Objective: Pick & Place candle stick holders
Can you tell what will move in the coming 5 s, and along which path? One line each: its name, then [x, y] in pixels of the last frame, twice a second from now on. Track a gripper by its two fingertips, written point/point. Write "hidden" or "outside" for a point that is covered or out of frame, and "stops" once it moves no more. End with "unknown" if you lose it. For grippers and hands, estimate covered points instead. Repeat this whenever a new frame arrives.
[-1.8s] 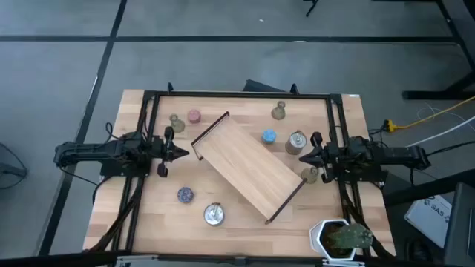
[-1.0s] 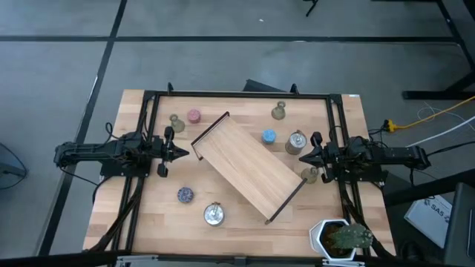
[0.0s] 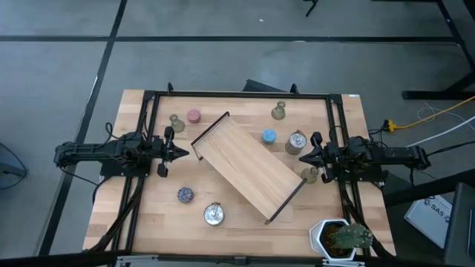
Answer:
robot's right gripper: [300, 159]/[300, 159] [300, 159]/[300, 159] [300, 159]/[300, 159] [300, 159]/[300, 159] [300, 159]/[300, 159] [300, 159]/[300, 159] [300, 159]/[300, 159] [304, 155]/[304, 155] [314, 140]/[314, 140] [326, 134]/[326, 133] [327, 128]/[327, 128]

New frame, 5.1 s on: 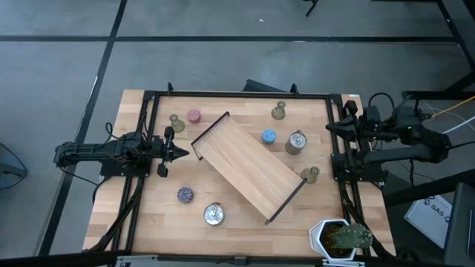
robot's right gripper: [326, 127]/[325, 126] [315, 126]/[315, 125] [304, 130]/[304, 129] [302, 131]/[302, 130] [302, 131]/[302, 130] [297, 132]/[297, 131] [298, 123]/[298, 123] [305, 124]/[305, 124] [306, 127]/[307, 127] [306, 131]/[306, 131] [304, 136]/[306, 133]

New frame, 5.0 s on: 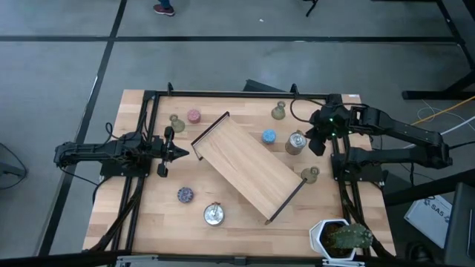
robot's right gripper: [304, 136]/[306, 133] [303, 138]/[309, 128] [303, 139]/[310, 126] [303, 140]/[310, 127] [302, 140]/[310, 126] [299, 143]/[307, 127] [296, 145]/[305, 130] [295, 147]/[304, 132] [297, 145]/[307, 133] [292, 145]/[305, 135] [290, 142]/[303, 132]

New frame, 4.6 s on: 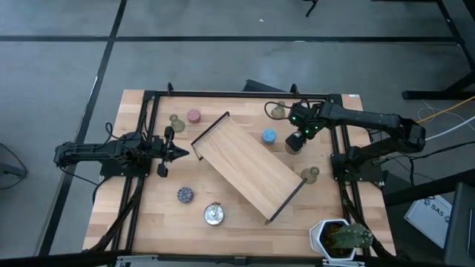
robot's right gripper: [292, 144]/[305, 134] [289, 142]/[302, 132] [289, 141]/[302, 131] [287, 143]/[300, 133] [288, 144]/[300, 133] [290, 143]/[303, 132] [293, 148]/[299, 132] [295, 148]/[295, 130] [294, 151]/[293, 133] [296, 151]/[294, 133] [299, 149]/[297, 131]

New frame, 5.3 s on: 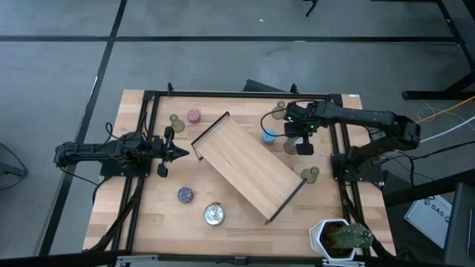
grey cylindrical candle holder with silver top: [294, 143] [294, 143] [294, 143] [294, 143] [295, 143] [296, 141] [297, 136] [299, 133] [299, 135] [297, 142] [292, 151]
robot's right gripper: [296, 148]/[295, 130] [295, 149]/[294, 132] [295, 149]/[294, 132] [295, 149]/[294, 133] [295, 148]/[294, 132] [298, 146]/[297, 130] [297, 141]/[298, 124] [300, 137]/[301, 120] [302, 138]/[302, 120] [301, 149]/[299, 131] [296, 154]/[292, 134]

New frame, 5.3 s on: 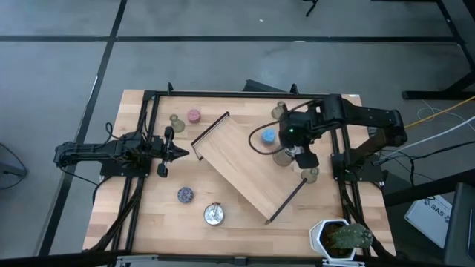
grey cylindrical candle holder with silver top: [285, 156] [284, 167] [286, 178] [286, 180] [286, 181] [285, 181] [285, 181] [285, 181] [287, 180] [288, 178] [290, 176]
robot's right gripper: [292, 159]/[287, 140] [291, 171]/[283, 152] [296, 182]/[284, 164] [295, 184]/[282, 167] [296, 185]/[282, 168] [296, 185]/[282, 168] [296, 184]/[283, 166] [297, 185]/[284, 168] [297, 186]/[283, 168] [298, 181]/[286, 162] [303, 179]/[291, 160]

